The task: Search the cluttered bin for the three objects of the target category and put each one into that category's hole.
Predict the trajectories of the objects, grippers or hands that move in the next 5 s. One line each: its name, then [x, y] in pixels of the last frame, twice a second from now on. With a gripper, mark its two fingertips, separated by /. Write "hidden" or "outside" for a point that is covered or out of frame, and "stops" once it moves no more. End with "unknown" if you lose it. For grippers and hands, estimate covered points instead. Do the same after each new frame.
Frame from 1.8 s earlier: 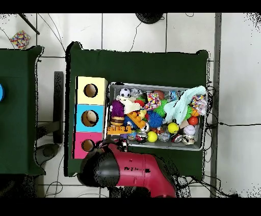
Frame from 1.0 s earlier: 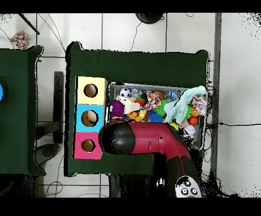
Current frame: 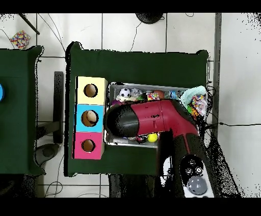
gripper: [133, 108]/[142, 105] [135, 99]/[144, 96] [141, 90]/[150, 86] [142, 84]/[151, 80] [142, 80]/[151, 77] [144, 80]/[152, 76] [147, 82]/[155, 78] [148, 86]/[156, 83] [147, 87]/[156, 84] [146, 87]/[154, 83] [154, 88]/[162, 84]

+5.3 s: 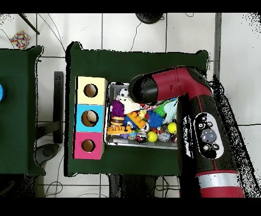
gripper: [157, 88]/[165, 84] [155, 91]/[163, 87] [152, 93]/[159, 89] [153, 92]/[160, 88] [154, 90]/[161, 86] [154, 92]/[161, 89] [154, 96]/[161, 92] [154, 98]/[161, 94] [155, 102]/[162, 99] [156, 101]/[163, 98] [159, 100]/[159, 100]

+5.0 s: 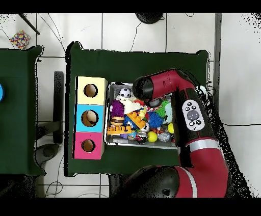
multicolored dotted cloth: [153, 103] [153, 103] [154, 103] [154, 103] [151, 104] [147, 104] [140, 105] [129, 102] [117, 104] [107, 107] [98, 107]
gripper: [159, 100]/[159, 100] [159, 99]/[159, 99] [161, 97]/[161, 97] [160, 96]/[160, 96] [155, 97]/[155, 97] [152, 94]/[152, 94] [145, 96]/[145, 96] [135, 95]/[135, 95] [122, 96]/[122, 96] [113, 99]/[113, 99] [105, 99]/[105, 99]

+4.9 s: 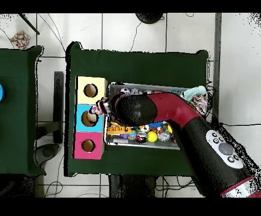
multicolored dotted cloth: [100, 107] [91, 105] [84, 101] [84, 102] [88, 104] [91, 102] [92, 98] [90, 99] [89, 101] [85, 95] [85, 93]
gripper: [107, 99]/[107, 99] [97, 97]/[97, 97] [87, 93]/[87, 93] [86, 96]/[86, 96] [89, 98]/[89, 98] [91, 96]/[91, 96] [94, 90]/[94, 90] [92, 94]/[92, 94] [88, 97]/[88, 97] [86, 90]/[86, 90] [86, 88]/[86, 88]

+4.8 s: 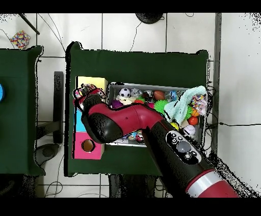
multicolored dotted cloth: [84, 93] [85, 93] [88, 93] [88, 93] [89, 93] [90, 91] [90, 91] [91, 92] [91, 92] [91, 93] [91, 90]
gripper: [86, 88]/[86, 88] [87, 89]/[87, 89] [89, 90]/[89, 90] [91, 91]/[91, 91] [91, 90]/[91, 90] [91, 87]/[91, 87] [91, 87]/[91, 87] [89, 91]/[89, 91] [87, 95]/[87, 95] [89, 96]/[89, 96] [90, 92]/[90, 92]

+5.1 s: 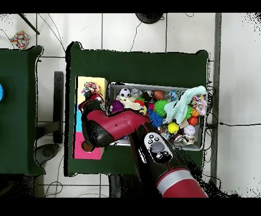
multicolored dotted cloth: [91, 90] [92, 89] [92, 88] [94, 85] [95, 83] [103, 83] [113, 89] [111, 91] [107, 90] [104, 89] [129, 75]
gripper: [90, 92]/[90, 92] [91, 88]/[91, 88] [97, 87]/[97, 87] [101, 83]/[101, 83] [103, 80]/[103, 80] [109, 79]/[109, 79] [119, 86]/[119, 86] [114, 91]/[114, 91] [109, 90]/[109, 90] [99, 91]/[99, 91] [89, 98]/[89, 98]

